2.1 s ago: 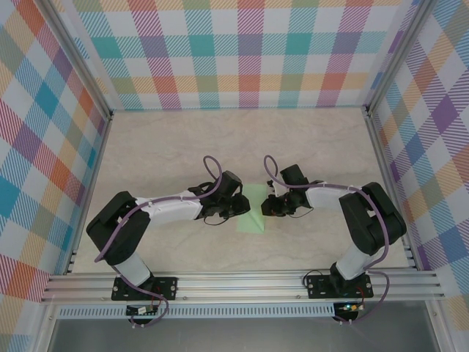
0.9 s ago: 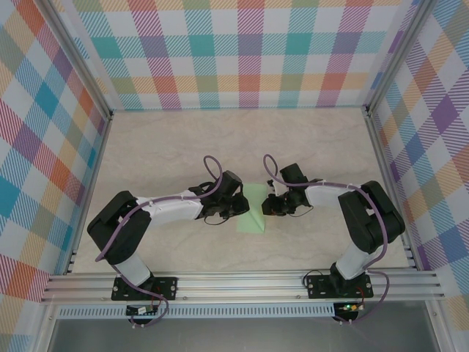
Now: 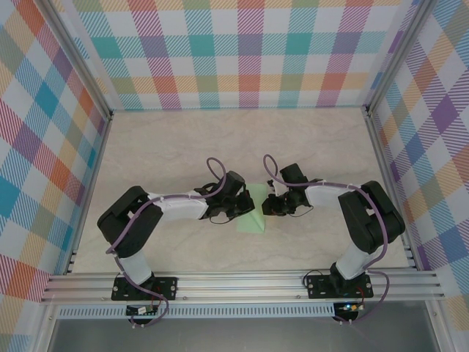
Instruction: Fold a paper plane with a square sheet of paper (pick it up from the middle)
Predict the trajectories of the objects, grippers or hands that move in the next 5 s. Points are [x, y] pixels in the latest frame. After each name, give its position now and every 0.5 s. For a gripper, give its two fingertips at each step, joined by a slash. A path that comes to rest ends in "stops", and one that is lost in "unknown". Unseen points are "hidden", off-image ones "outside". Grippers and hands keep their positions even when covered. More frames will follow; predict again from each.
robot's right gripper: [263, 212]/[265, 212] [263, 212]/[265, 212] [263, 211]/[264, 211] [263, 210]/[264, 210] [263, 210]/[264, 210] [262, 210]/[264, 210] [261, 204]/[266, 205] [258, 217]/[259, 217] [255, 222]/[256, 223] [259, 225]/[260, 226] [260, 225]/[261, 225]

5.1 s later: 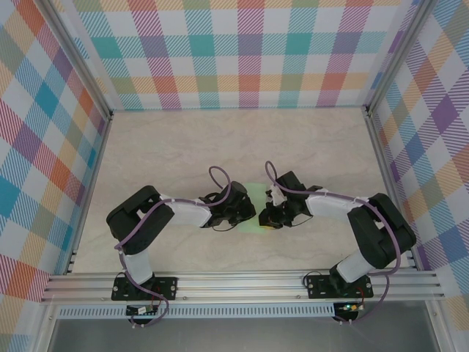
robot's left gripper: [253, 213]/[254, 213] [253, 213]/[254, 213] [254, 213]/[254, 213] [254, 213]/[254, 213] [254, 213]/[254, 213] [251, 211]/[252, 211] [245, 207]/[246, 207] [238, 201]/[239, 201] [240, 194]/[241, 193] [246, 207]/[247, 207] [246, 207]/[246, 207]
robot's right gripper: [259, 225]/[260, 226] [259, 230]/[261, 231] [264, 233]/[266, 233] [263, 226]/[264, 226] [260, 227]/[260, 227] [260, 227]/[260, 227] [259, 226]/[259, 226] [259, 226]/[259, 226] [259, 226]/[259, 226] [260, 227]/[260, 227] [249, 217]/[250, 217]

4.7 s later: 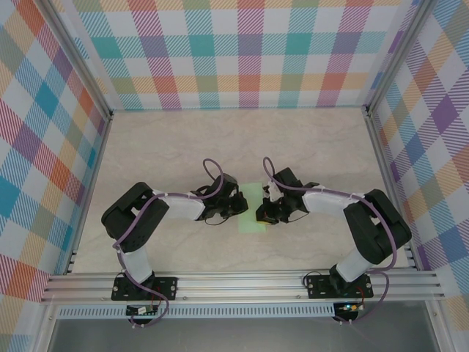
robot's right gripper: [256, 221]/[256, 221] [250, 221]/[251, 221] [254, 225]/[256, 226] [260, 229]/[262, 230] [264, 228]/[266, 228] [261, 225]/[262, 226] [267, 221]/[273, 224] [261, 213]/[268, 216] [260, 213]/[266, 216] stops

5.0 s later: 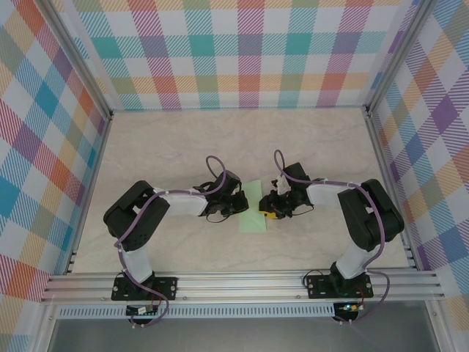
light green folded paper: [251, 207] [250, 207] [251, 206] [278, 197] [288, 201] [279, 209] [276, 210] stops
robot's left gripper: [246, 207]/[246, 207] [242, 208]/[243, 208] [241, 203]/[245, 202] [219, 196]/[227, 193] [200, 199]/[209, 195] [187, 205]/[197, 200] [193, 215]/[203, 210] [195, 217]/[205, 212] [198, 222]/[208, 218] [198, 222]/[210, 218] [200, 219]/[211, 215]
robot's right gripper: [258, 211]/[263, 214] [256, 212]/[261, 215] [258, 214]/[260, 215] [275, 199]/[275, 199] [295, 205]/[297, 204] [244, 216]/[256, 214] [250, 198]/[262, 200] [253, 200]/[266, 202] [276, 215]/[286, 218] [268, 206]/[274, 207] [261, 207]/[266, 209]

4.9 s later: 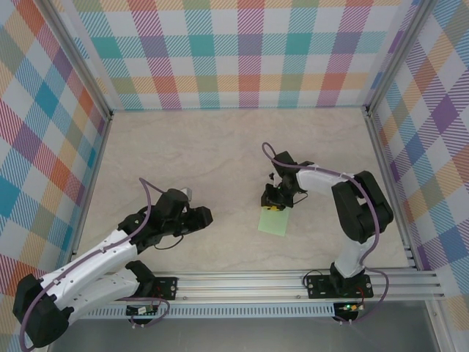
light green folded paper: [276, 210] [265, 212] [261, 213] [261, 213] [261, 213] [260, 214] stops
robot's left gripper: [199, 221]/[210, 217] [203, 218]/[215, 214] [221, 210]/[229, 208] [251, 200]/[257, 199] [253, 202]/[258, 201] [252, 209]/[258, 208] [251, 228]/[256, 227] [250, 230]/[254, 229] [247, 230]/[251, 230] [246, 229]/[251, 228] [242, 218]/[247, 217]
robot's right gripper: [264, 207]/[268, 208] [250, 211]/[254, 212] [263, 190]/[269, 192] [274, 211]/[281, 213] [275, 211]/[282, 214] [272, 213]/[281, 217] [270, 215]/[279, 220] [268, 214]/[276, 219] [266, 218]/[274, 222] stops

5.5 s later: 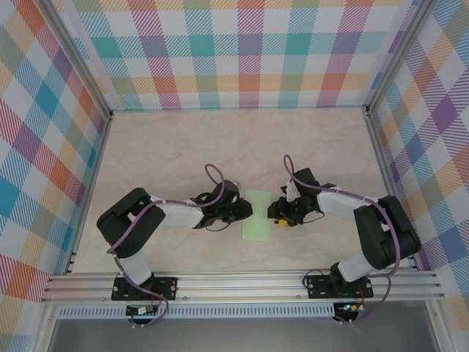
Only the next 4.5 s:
robot's left gripper: [247, 211]/[251, 210] [246, 211]/[249, 210] [246, 211]/[249, 209] [246, 210]/[248, 209] [245, 210]/[248, 209] [242, 212]/[248, 209] [240, 225]/[254, 229] [243, 224]/[258, 233] [254, 228]/[269, 240] [256, 227]/[262, 232]
robot's right gripper: [267, 218]/[274, 222] [264, 217]/[272, 221] [263, 219]/[271, 223] [261, 218]/[269, 221] [259, 214]/[267, 218] [263, 213]/[266, 215] [262, 213]/[266, 215] [262, 212]/[266, 214] stops

